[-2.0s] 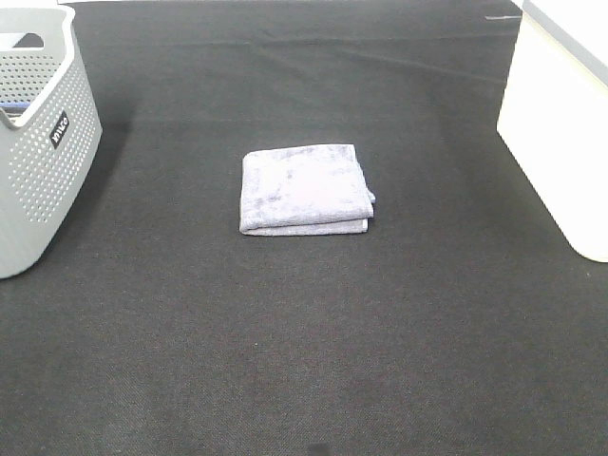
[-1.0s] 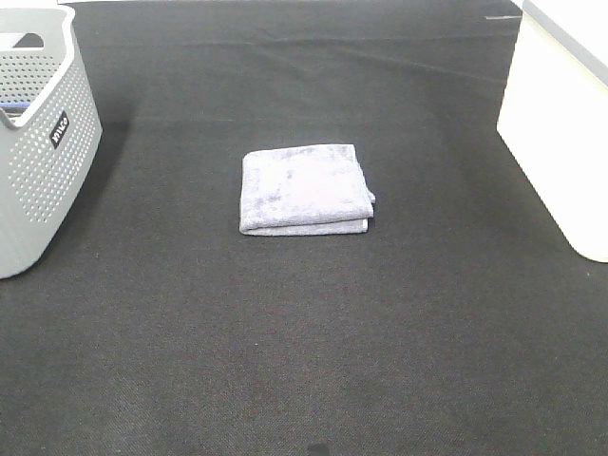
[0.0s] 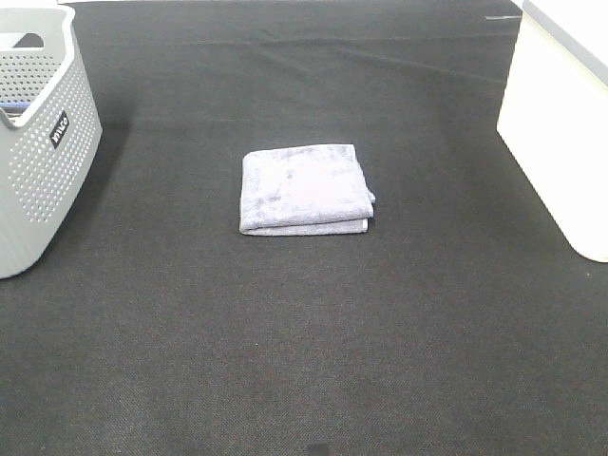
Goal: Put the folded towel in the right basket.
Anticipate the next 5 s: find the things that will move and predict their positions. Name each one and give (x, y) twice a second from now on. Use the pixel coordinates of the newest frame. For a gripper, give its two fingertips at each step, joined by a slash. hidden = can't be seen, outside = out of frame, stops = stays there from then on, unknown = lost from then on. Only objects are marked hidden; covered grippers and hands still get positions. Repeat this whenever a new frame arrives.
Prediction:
black robot gripper: outside outside outside outside outside outside (437, 23)/(493, 32) (375, 105)/(427, 120) (338, 159)/(382, 178) (334, 178)/(376, 195) (320, 188)/(364, 194)

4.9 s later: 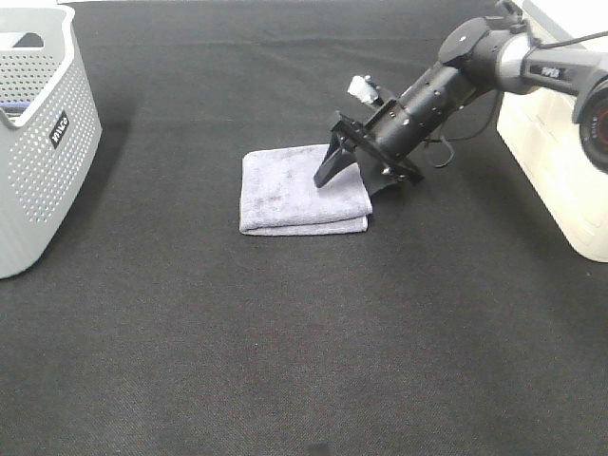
folded lavender towel: (305, 190) (304, 190) (340, 94) hidden hidden hidden hidden hidden hidden hidden hidden
black robot gripper: (318, 186)/(367, 194) (328, 199)/(344, 198) (351, 79)/(360, 79) outside outside outside outside outside outside outside outside

